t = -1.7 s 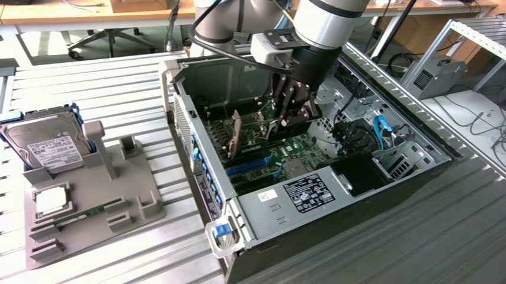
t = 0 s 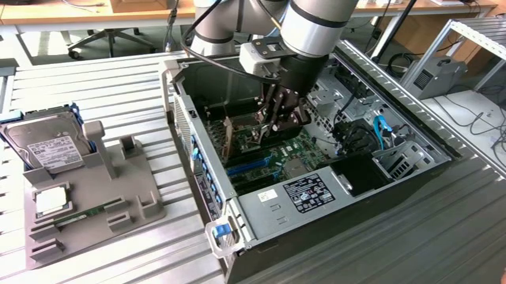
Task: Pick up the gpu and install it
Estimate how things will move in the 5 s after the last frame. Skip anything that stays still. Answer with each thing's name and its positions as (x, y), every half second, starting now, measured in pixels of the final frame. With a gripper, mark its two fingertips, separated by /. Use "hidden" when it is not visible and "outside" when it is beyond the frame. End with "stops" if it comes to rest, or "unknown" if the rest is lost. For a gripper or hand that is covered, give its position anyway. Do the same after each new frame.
graphics card: (264, 135) (262, 135) (261, 135) (259, 135) (256, 135) (252, 138) (248, 142) (247, 144) (247, 147) (247, 149) (247, 151)
gripper: (266, 127)/(270, 133) (266, 127)/(269, 134) (266, 128)/(269, 134) (266, 130)/(269, 136) (259, 131)/(262, 138) (254, 134)/(258, 141) (252, 137)/(256, 143) (252, 140)/(255, 146) (251, 141)/(255, 148) (251, 144)/(254, 150) (249, 146)/(252, 152)

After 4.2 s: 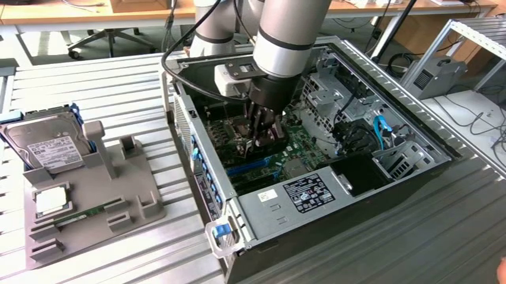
gripper: (251, 143)/(254, 149) (250, 145)/(253, 151) (249, 147)/(252, 153) (248, 147)/(251, 153) (248, 147)/(251, 153) (248, 148)/(251, 154) (246, 149)/(250, 155) stops

